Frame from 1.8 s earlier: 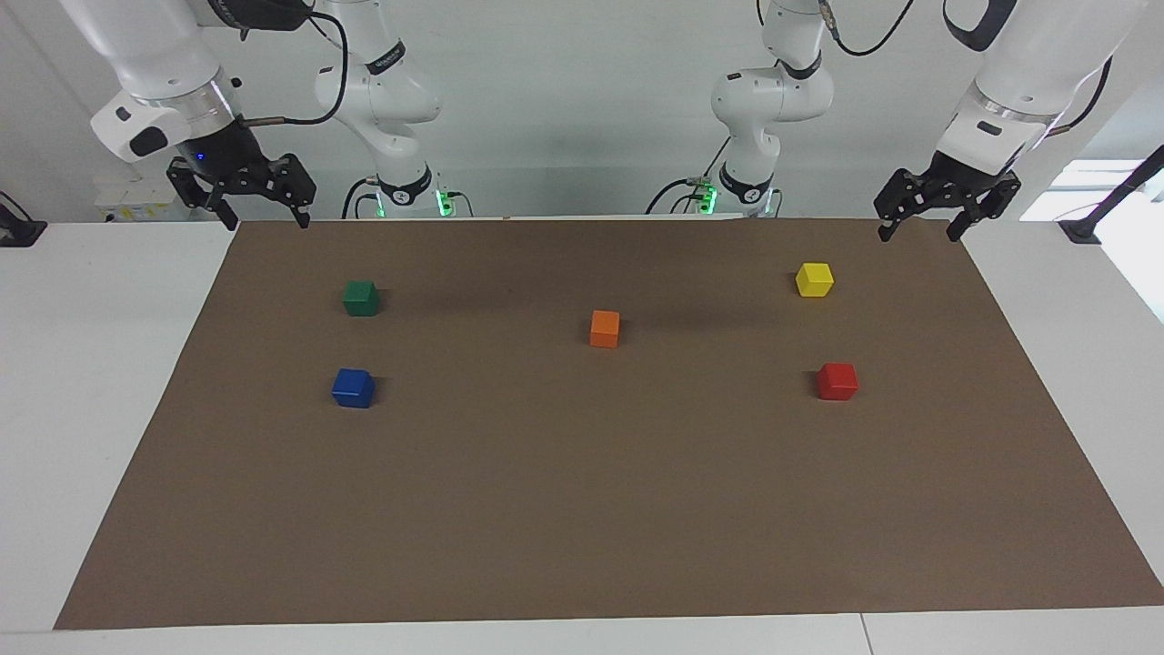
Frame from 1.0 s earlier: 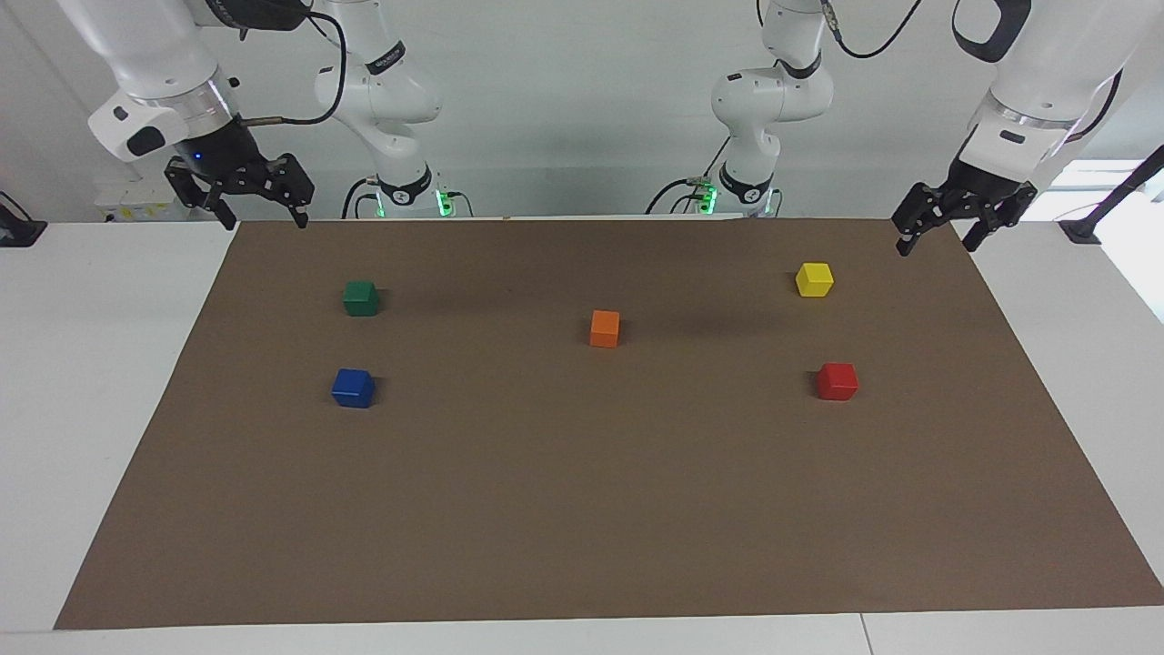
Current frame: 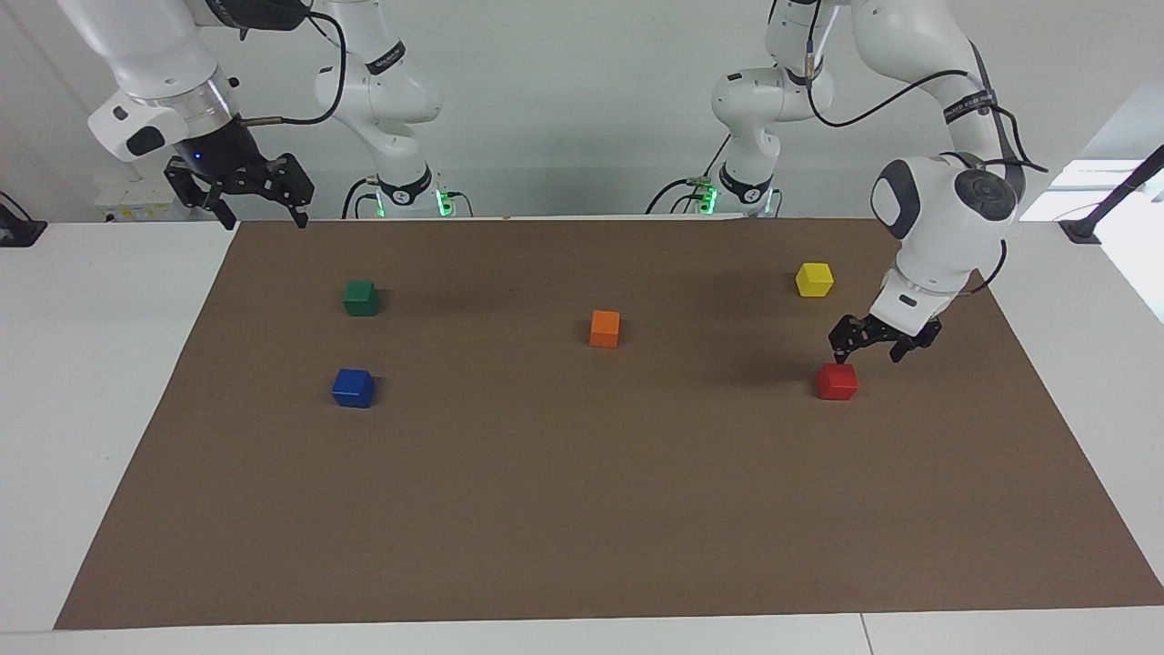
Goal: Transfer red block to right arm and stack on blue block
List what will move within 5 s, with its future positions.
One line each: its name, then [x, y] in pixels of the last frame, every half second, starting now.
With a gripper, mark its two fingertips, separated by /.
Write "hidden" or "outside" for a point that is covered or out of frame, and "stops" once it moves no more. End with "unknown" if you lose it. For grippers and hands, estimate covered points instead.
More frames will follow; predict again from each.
red block: [837, 380] [837, 380] [835, 381] [821, 368] [742, 284] [656, 236] [609, 231] [604, 240] [595, 235] stops
robot's left gripper: [841, 362]/[892, 359] [824, 377]/[872, 375] [816, 386]/[857, 384] [808, 380]/[831, 374] [732, 296]/[747, 281] [646, 242]/[653, 220] [606, 251]/[606, 228] [604, 262]/[601, 238] [595, 255]/[591, 230] stops
robot's right gripper: [235, 224]/[301, 223] [259, 233]/[323, 227] [352, 287]/[395, 264] [435, 322]/[453, 290] [507, 313]/[501, 274] [570, 278]/[548, 237] [593, 260]/[563, 223] [615, 245]/[578, 211] [614, 253]/[577, 216] [620, 243]/[592, 215] [620, 238]/[597, 216]

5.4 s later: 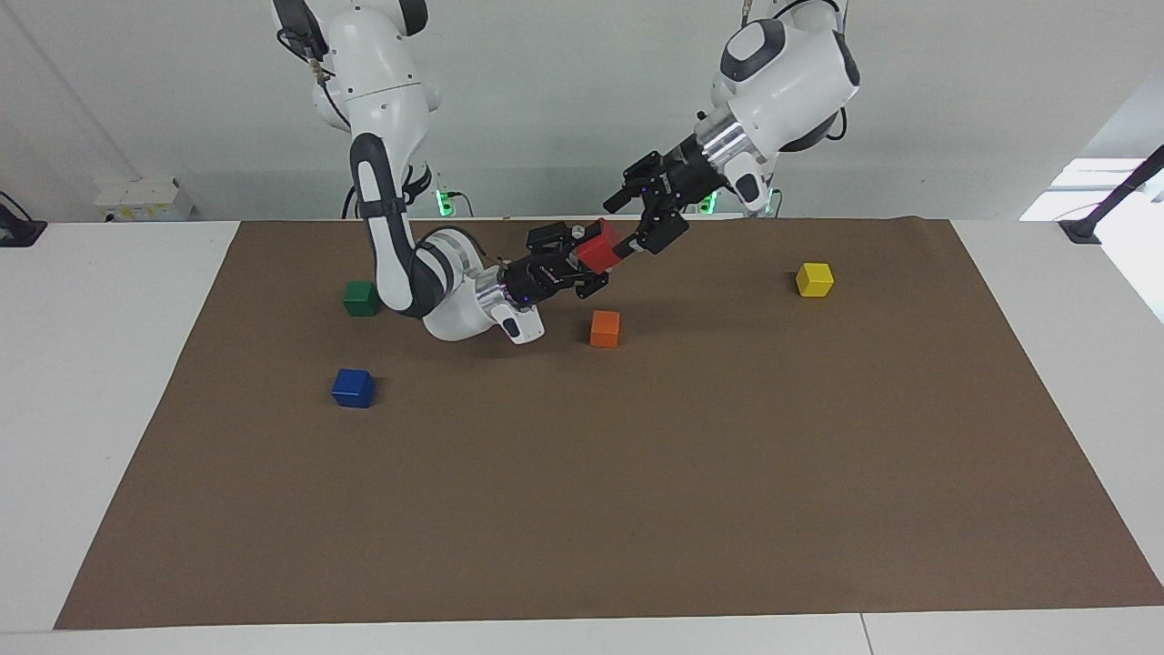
red block: [598, 247] [578, 254] [504, 268] [421, 304] [362, 340] [344, 364] stops
robot's left gripper: [620, 253]/[609, 211] [747, 287]/[741, 255] [840, 312]/[856, 288] [872, 306]/[922, 290] [865, 256]/[923, 248] [864, 244]/[922, 237] [872, 240]/[931, 235] stops
robot's right gripper: [623, 252]/[603, 229] [607, 264]/[602, 237] [513, 280]/[526, 253] [410, 313]/[438, 297] [353, 349]/[386, 345] [333, 371]/[365, 371] [331, 376]/[362, 375] [325, 377]/[356, 377] [322, 376]/[358, 377] [301, 368]/[355, 371] [272, 338]/[333, 339]

